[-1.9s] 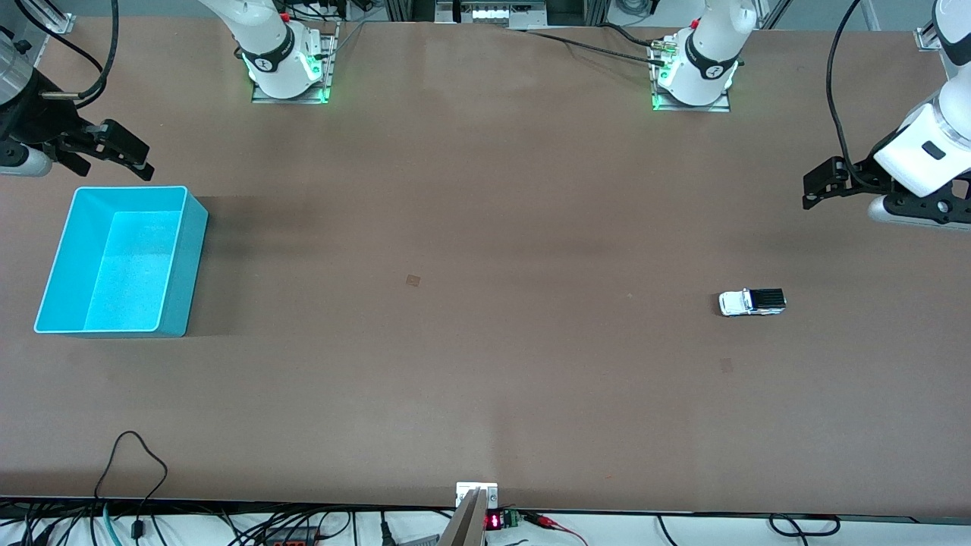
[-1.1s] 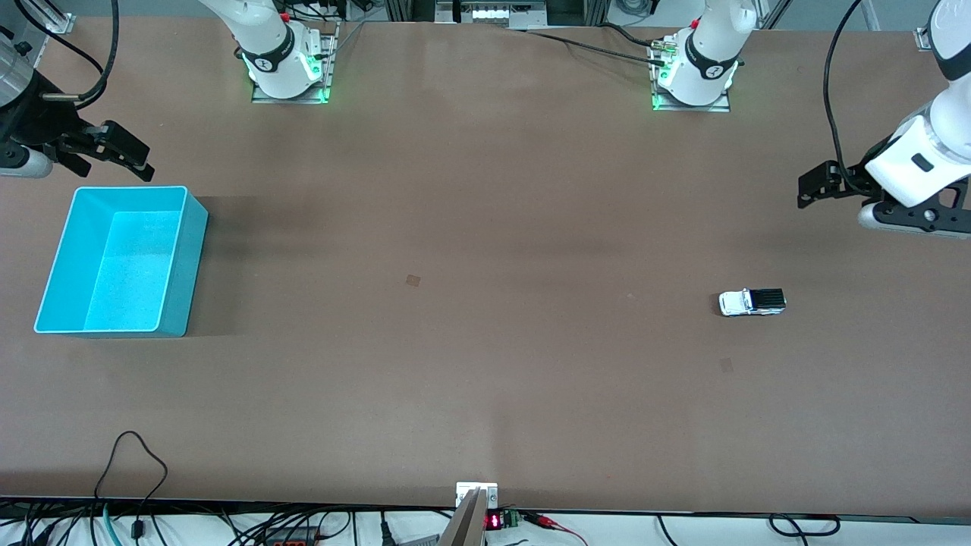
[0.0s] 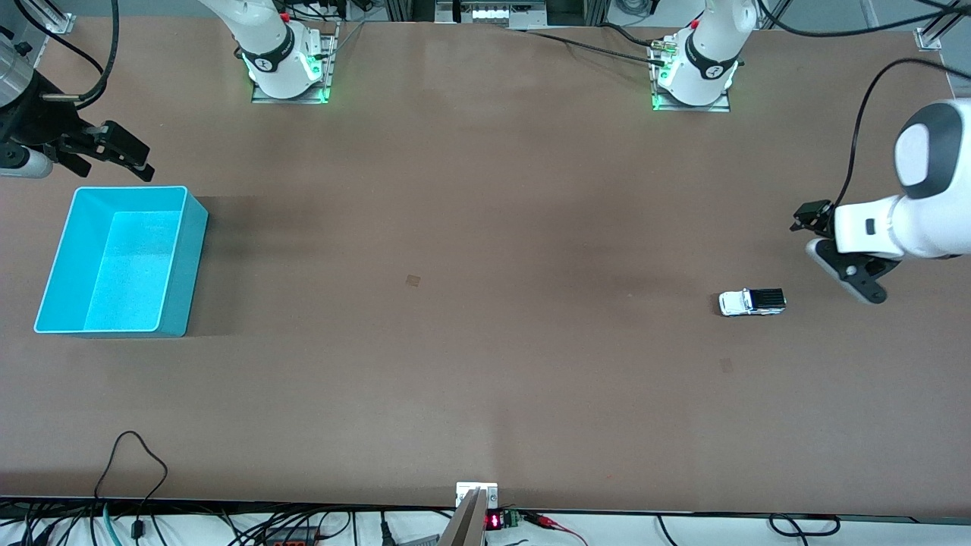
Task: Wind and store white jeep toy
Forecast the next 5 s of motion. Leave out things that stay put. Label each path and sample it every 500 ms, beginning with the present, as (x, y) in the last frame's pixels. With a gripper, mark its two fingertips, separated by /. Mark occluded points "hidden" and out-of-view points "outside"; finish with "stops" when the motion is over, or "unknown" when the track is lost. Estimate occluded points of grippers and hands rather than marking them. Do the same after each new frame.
white jeep toy: (753, 302) (753, 302) (753, 302) (753, 302) (753, 302) (754, 301) (763, 300) (796, 302) (815, 303) stops
robot's left gripper: (796, 227)/(832, 261) (786, 255)/(805, 296) (766, 276)/(777, 315) (757, 277)/(766, 314) (758, 289)/(763, 308) (759, 289)/(762, 308) (766, 289)/(769, 308) (806, 290)/(809, 309) (833, 292)/(836, 311) stops

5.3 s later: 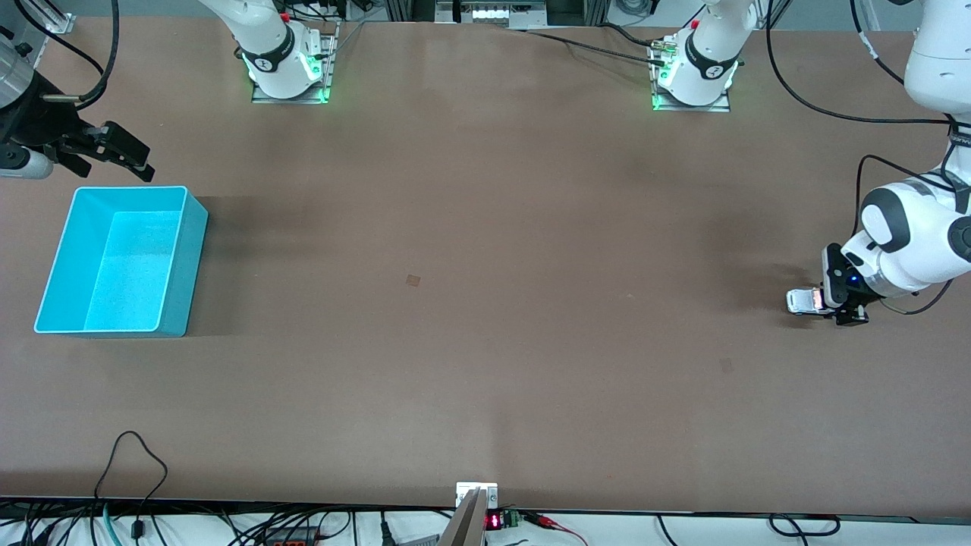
white jeep toy: (819, 302) (792, 300) (734, 296) (675, 293) (615, 289) (551, 285) (505, 282) (469, 281) (440, 279) stops
robot's left gripper: (827, 287)/(830, 314) (830, 279)/(833, 318) (835, 260)/(842, 304) (821, 245)/(838, 290) (799, 235)/(839, 273) (789, 222)/(843, 245) (809, 205)/(873, 213) (806, 193)/(867, 197) (800, 191)/(858, 195) stops
robot's right gripper: (90, 172)/(148, 177) (90, 172)/(148, 177) (90, 172)/(148, 177) (90, 172)/(148, 177) (90, 172)/(148, 177) (90, 172)/(148, 177) (90, 172)/(149, 177) (90, 172)/(148, 177) (90, 172)/(148, 177) (91, 172)/(149, 177) (115, 183)/(173, 182)

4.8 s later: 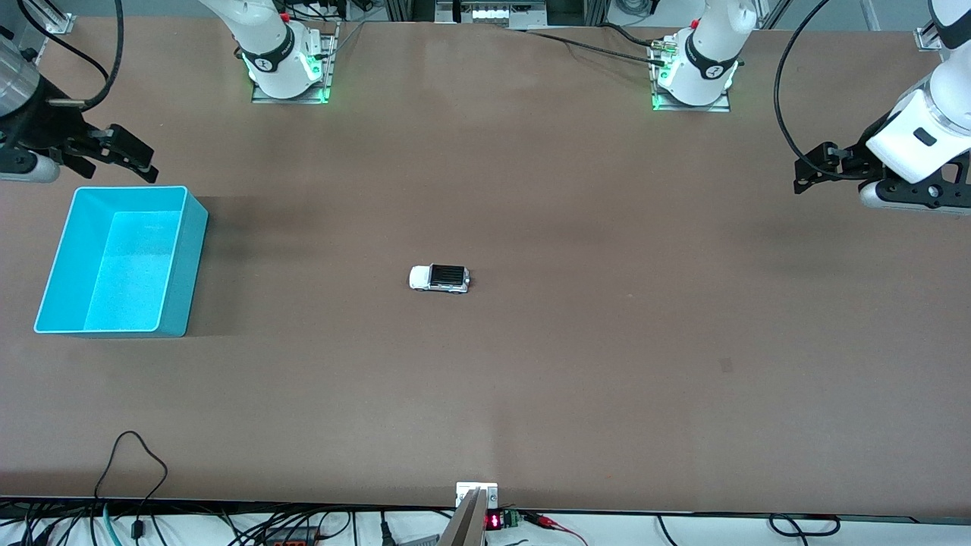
white jeep toy: (440, 279) (440, 279) (440, 279) (440, 279) (440, 279) (440, 279) (440, 279) (440, 279) (439, 281) (435, 288) (403, 300)
robot's right gripper: (95, 173)/(152, 178) (160, 197)/(216, 187) (265, 220)/(311, 196) (343, 241)/(379, 209) (384, 264)/(411, 229) (423, 282)/(443, 248) (421, 294)/(440, 260) (424, 299)/(442, 266) (427, 297)/(443, 268) (433, 293)/(443, 275) (394, 309)/(407, 292)

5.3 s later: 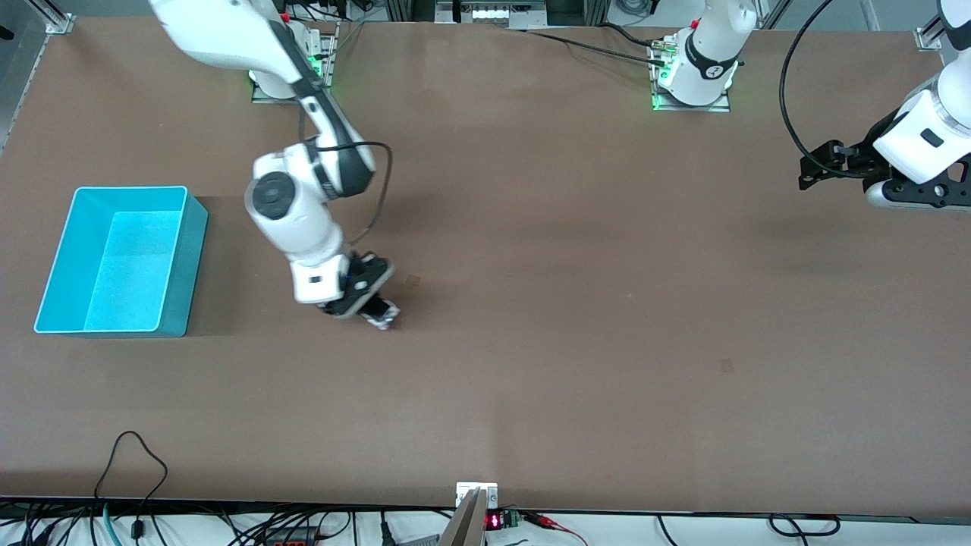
white jeep toy: (373, 308) (277, 298) (192, 288) (146, 277) (127, 266) (135, 258) (143, 254) stops
robot's right gripper: (354, 312)/(370, 296) (242, 309)/(265, 298) (172, 288)/(195, 282) (125, 280)/(150, 276) (104, 267)/(128, 266) (117, 255)/(139, 255) (124, 253)/(146, 253) (116, 252)/(150, 252) (99, 262)/(145, 259) (81, 262)/(130, 257) (96, 252)/(147, 250)

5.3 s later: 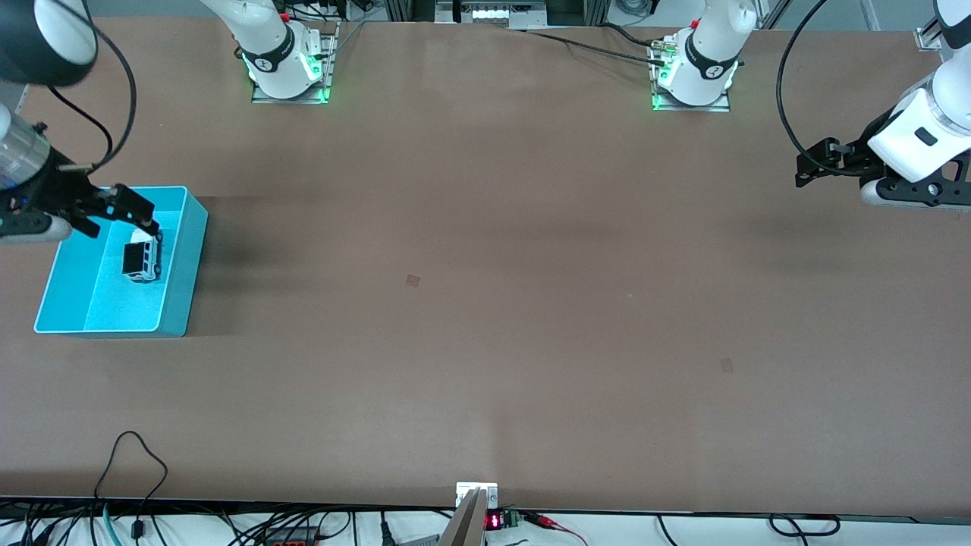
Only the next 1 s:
robot's right gripper: (99, 234)/(153, 232) (85, 194)/(144, 194) (86, 188)/(146, 190)

